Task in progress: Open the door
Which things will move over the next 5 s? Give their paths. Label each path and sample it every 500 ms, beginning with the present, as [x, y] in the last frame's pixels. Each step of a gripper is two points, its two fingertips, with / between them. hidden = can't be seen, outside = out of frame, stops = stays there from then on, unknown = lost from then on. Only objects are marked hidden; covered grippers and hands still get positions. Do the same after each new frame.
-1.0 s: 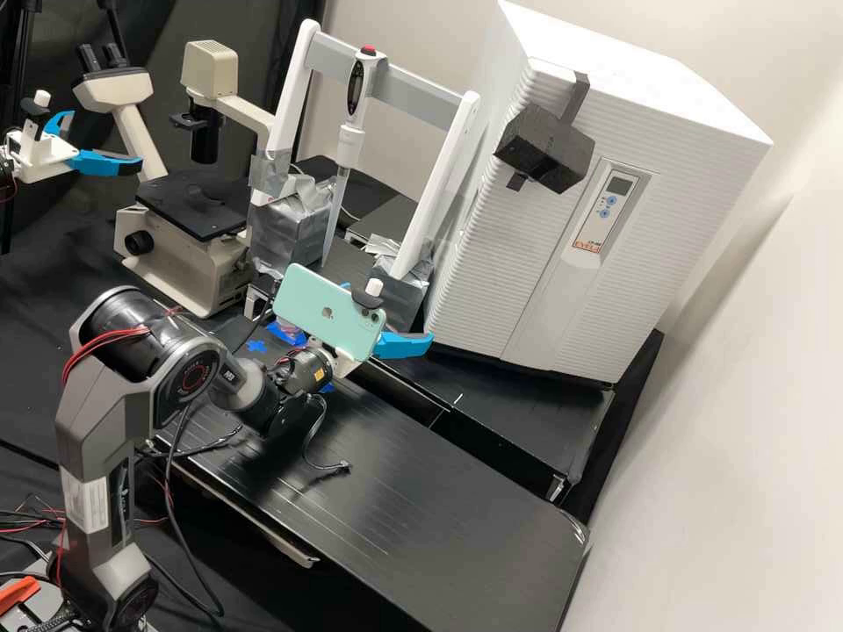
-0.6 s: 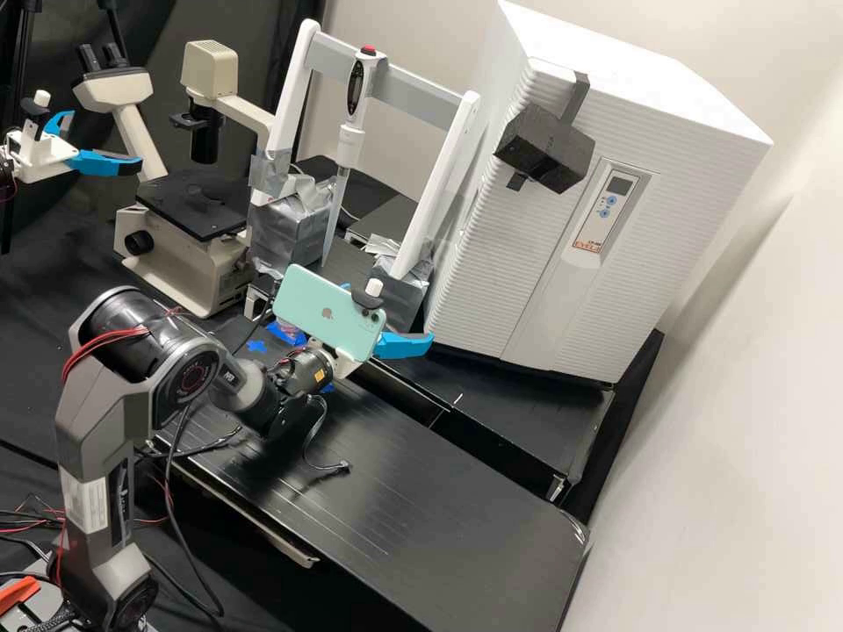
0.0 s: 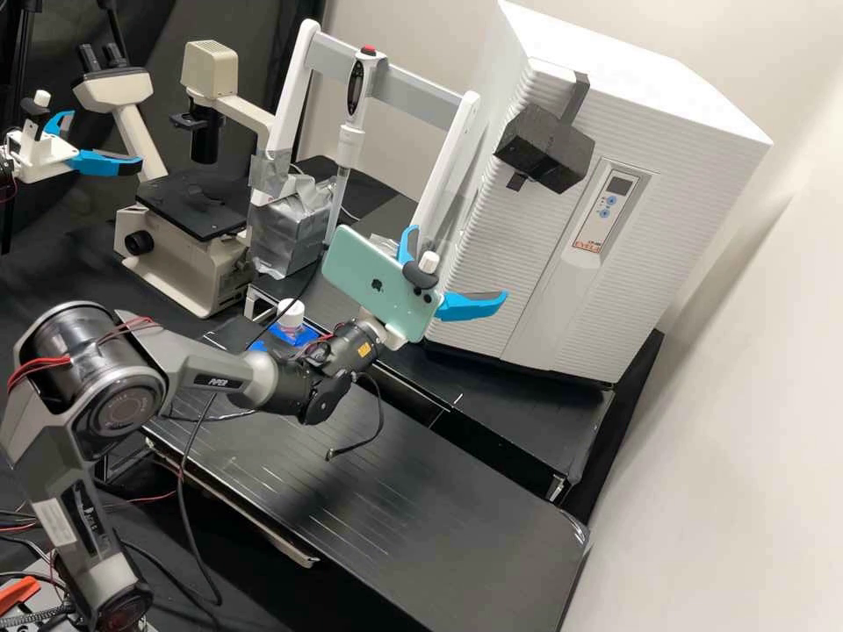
white ribbed incubator door: [585, 229] [585, 229] [585, 229] [585, 229] [585, 229] [585, 229] [585, 229] [588, 233] [594, 240] [609, 254] [616, 261]
right blue gripper: [507, 295]/[418, 228] [539, 279]/[452, 211] [547, 274]/[460, 207] [543, 265]/[467, 208] [535, 257]/[472, 211] [524, 247]/[476, 215] [514, 238]/[479, 220] [512, 245]/[479, 225] [515, 259]/[484, 238] [529, 302]/[509, 280] [505, 304]/[481, 280]

